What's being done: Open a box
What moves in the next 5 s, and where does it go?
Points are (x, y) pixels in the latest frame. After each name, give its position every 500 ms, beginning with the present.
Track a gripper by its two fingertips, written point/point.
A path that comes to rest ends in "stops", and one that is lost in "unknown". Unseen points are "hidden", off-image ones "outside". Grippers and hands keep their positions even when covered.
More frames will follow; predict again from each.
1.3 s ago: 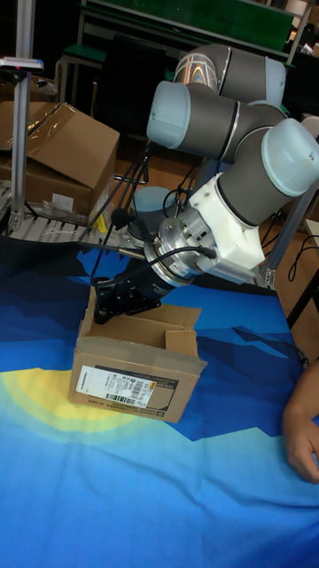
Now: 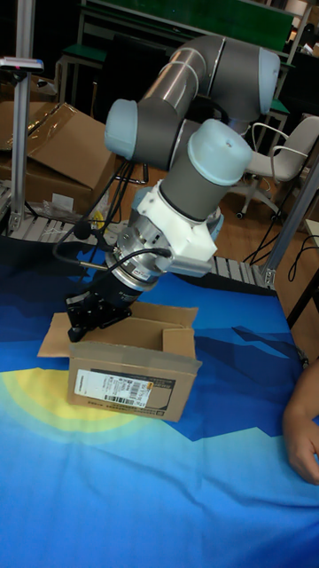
small cardboard box with white label: (130, 363) (137, 363) (141, 362) (141, 361) (142, 361) (146, 361) (152, 362) (161, 365) (163, 365) stops
black robot gripper: (71, 340)/(76, 342) (83, 341)/(88, 343) (103, 344)/(108, 347) (128, 349)/(133, 351) (146, 360)/(151, 361) (164, 363)/(169, 364) (182, 365)/(188, 365) (198, 354)/(203, 354) (221, 349)/(227, 349) (233, 352)/(239, 353) (238, 362)/(243, 363)

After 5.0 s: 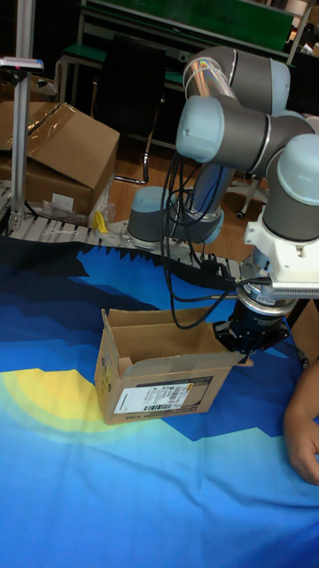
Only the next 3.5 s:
black robot gripper: (238, 362)/(243, 363) (236, 361)/(241, 362) (233, 359)/(239, 361) (224, 352)/(229, 354) (203, 337)/(209, 339) (199, 330)/(204, 331) (198, 323)/(204, 325) (198, 317)/(203, 319)

